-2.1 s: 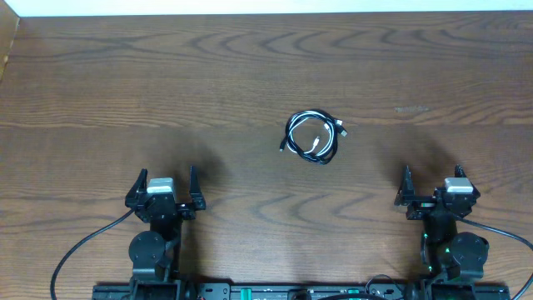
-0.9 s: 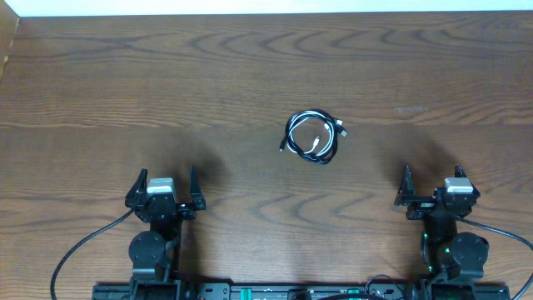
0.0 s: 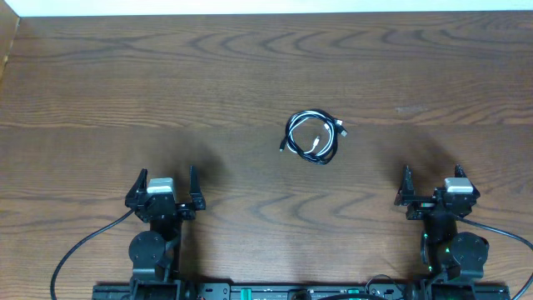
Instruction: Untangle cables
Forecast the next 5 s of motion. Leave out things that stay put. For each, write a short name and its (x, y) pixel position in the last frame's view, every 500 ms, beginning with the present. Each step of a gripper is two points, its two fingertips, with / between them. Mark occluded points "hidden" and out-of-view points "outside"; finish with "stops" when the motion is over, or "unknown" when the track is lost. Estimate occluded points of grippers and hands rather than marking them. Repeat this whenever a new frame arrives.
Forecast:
robot's left gripper: (148, 171)/(193, 170) (148, 171)/(193, 170) (148, 171)/(193, 170) (148, 171)/(193, 170) (148, 171)/(193, 169) (147, 179)/(193, 178) (143, 180)/(193, 184) (164, 170)/(209, 179) (147, 156)/(198, 162) (144, 140)/(197, 148) (155, 139)/(195, 146)
robot's right gripper: (405, 167)/(453, 167) (405, 167)/(453, 167) (405, 167)/(453, 167) (405, 167)/(453, 167) (406, 166)/(455, 166) (402, 168)/(450, 164) (428, 195)/(489, 191) (430, 198)/(491, 194) (409, 151)/(461, 144) (400, 145)/(449, 136) (409, 145)/(430, 141)

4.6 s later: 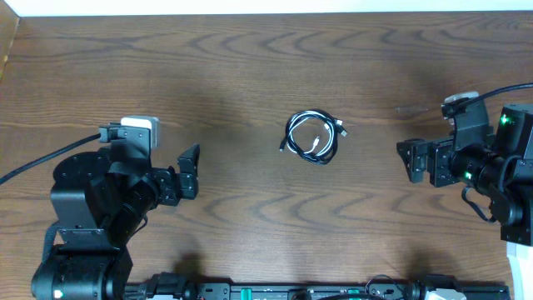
robot's left gripper: (148, 140)/(198, 147) (150, 138)/(200, 146) (155, 132)/(201, 139) (204, 112)/(236, 117) (246, 117)/(276, 130) (254, 97)/(294, 112) (285, 105)/(319, 120) (289, 124)/(320, 136) (280, 132)/(311, 143) (283, 133)/(305, 141) (281, 134)/(301, 141)
robot's right gripper: (398, 146)/(446, 136) (404, 146)/(434, 140) (396, 141)/(443, 130) (390, 130)/(433, 122) (401, 119)/(446, 124) (422, 101)/(469, 113) (397, 102)/(442, 99) (391, 113)/(432, 111) (390, 115)/(430, 114) (389, 118)/(429, 118) (389, 119)/(429, 119)

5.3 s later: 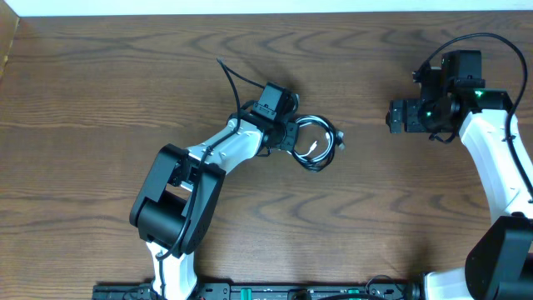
black cable: (314, 144) (328, 145) (334, 142) (327, 147) (324, 149) (324, 149) (324, 149) (324, 149) (326, 151) (332, 150) (338, 149)
white cable: (312, 140) (328, 141) (333, 137) (325, 143) (322, 146) (322, 146) (322, 146) (322, 146) (325, 147) (331, 145) (337, 142)
robot's left gripper: (290, 137)/(291, 137) (316, 134)/(318, 135) (334, 124)/(336, 125) (336, 126)/(339, 127) (289, 129)/(302, 131) (296, 130)/(317, 141) (300, 137)/(319, 148) (296, 131)/(316, 142) (302, 141)/(307, 144) (308, 146)/(309, 147) (322, 139)/(323, 140)
robot's right gripper: (388, 119)/(428, 119) (381, 126)/(419, 128) (361, 129)/(388, 131) (359, 131)/(382, 130) (361, 131)/(386, 130) (360, 134)/(388, 133) (359, 135)/(389, 135) stops

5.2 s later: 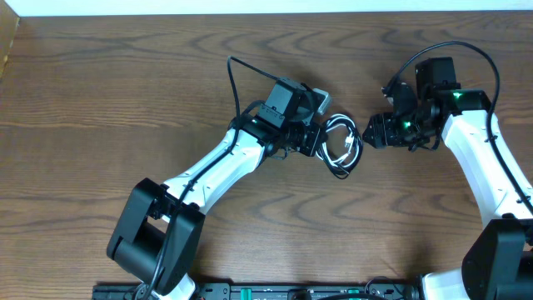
black cable: (341, 148) (347, 150) (353, 152) (349, 152) (344, 152) (330, 148) (298, 139) (320, 141) (330, 146) (343, 149) (361, 152)
white cable: (339, 142) (346, 143) (352, 144) (349, 144) (346, 143) (331, 141) (298, 133) (321, 133) (330, 137) (344, 139) (371, 146)
robot's left gripper: (328, 138)/(329, 139) (342, 147)/(343, 147) (347, 141)/(348, 141) (348, 139)/(349, 139) (349, 139)/(350, 139) (339, 136)/(340, 136) (297, 123)/(298, 123) (319, 122)/(320, 122) (329, 128)/(330, 128) (329, 123)/(330, 124) (327, 122)/(328, 122)
robot's right gripper: (364, 137)/(387, 136) (365, 133)/(385, 132) (363, 137)/(383, 136) (362, 141)/(373, 140) (370, 144)/(370, 144) (386, 148)/(386, 148) (390, 145)/(396, 147) (339, 145)/(360, 136) (330, 142)/(349, 128) (354, 138)/(354, 138) (397, 154)/(398, 154)

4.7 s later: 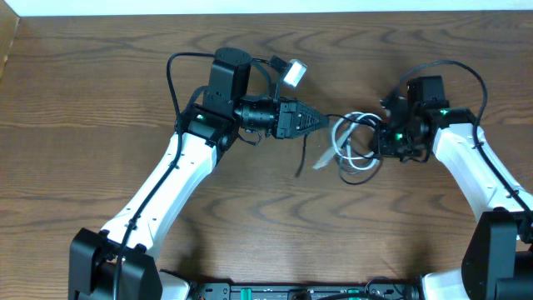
black cable: (350, 150) (362, 154) (350, 157) (345, 158) (344, 158) (343, 158) (342, 153) (285, 148) (308, 149) (307, 147) (315, 153)
white cable: (351, 140) (373, 146) (352, 141) (344, 140) (342, 141) (341, 142) (347, 142) (282, 137) (295, 144) (291, 146) (300, 160)
robot's left gripper: (328, 121)/(329, 121) (315, 130)/(320, 132) (298, 133)/(313, 140) (300, 133)/(315, 140) (327, 140)/(340, 150) (333, 143)/(334, 144) (333, 126)/(334, 126) (301, 100)/(302, 101) (305, 98)/(306, 99) (308, 95)/(309, 96) (304, 97)/(305, 98)
robot's right gripper: (376, 148)/(376, 148) (399, 155)/(400, 155) (367, 145)/(368, 145) (357, 144)/(358, 144) (354, 144)/(354, 144) (352, 144)/(353, 144) (373, 154)/(383, 156) (374, 150)/(391, 154) (327, 139)/(346, 134) (306, 143)/(325, 131) (306, 145)/(326, 138)

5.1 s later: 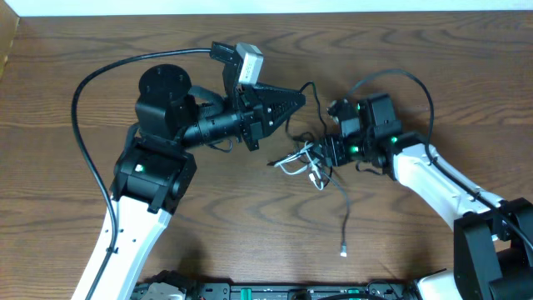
black cable: (317, 154) (337, 165) (357, 175) (357, 171) (351, 162) (347, 157) (346, 157) (342, 157) (337, 159) (343, 161) (346, 163)
white cable: (303, 164) (334, 164) (364, 163) (361, 153) (348, 140) (339, 132) (336, 133) (331, 133) (330, 136) (335, 143) (337, 141)
robot's left gripper: (303, 97)/(304, 98) (259, 87)/(260, 88) (205, 80)/(209, 80) (234, 95)/(244, 96) (277, 109)/(285, 112) (298, 122)/(306, 126) (305, 122)/(319, 130) (308, 120)/(324, 130) (321, 127)/(322, 127) (315, 127)/(316, 128) (311, 125)/(311, 125)
robot's right gripper: (312, 150)/(329, 145) (361, 168)/(361, 168) (394, 167)/(394, 167) (371, 142)/(371, 142) (352, 132)/(352, 132) (346, 126)/(346, 126) (341, 126)/(341, 126) (333, 128)/(333, 128) (333, 131)/(333, 131) (369, 157)/(377, 160) (380, 155)/(418, 172)

